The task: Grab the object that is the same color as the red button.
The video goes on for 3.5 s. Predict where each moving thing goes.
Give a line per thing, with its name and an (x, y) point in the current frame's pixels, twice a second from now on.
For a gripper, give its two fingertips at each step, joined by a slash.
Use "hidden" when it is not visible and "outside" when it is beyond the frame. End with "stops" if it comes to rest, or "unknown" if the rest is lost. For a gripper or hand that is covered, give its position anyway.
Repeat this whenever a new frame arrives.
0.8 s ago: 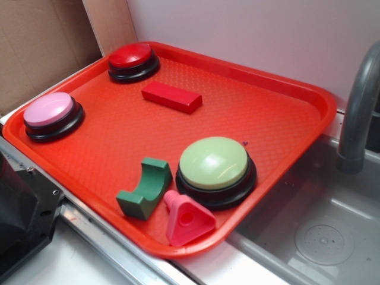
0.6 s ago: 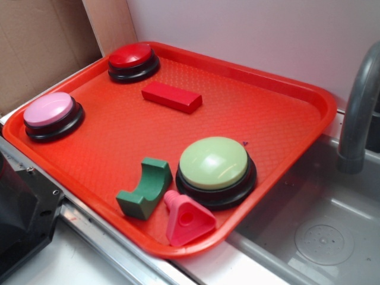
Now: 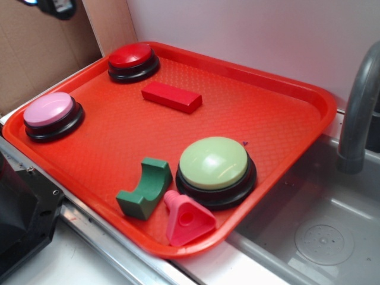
red rectangular block: (172, 97) (172, 97) (172, 97) (187, 103) (202, 110) (202, 110) (203, 112) (201, 113)
robot's right gripper: (41, 11)/(67, 21) (99, 37)/(110, 53) (133, 74)/(136, 95) (167, 92)/(164, 116) (172, 107)/(167, 131) (172, 72)/(165, 99) (196, 98)/(185, 125) (191, 114)/(184, 136)

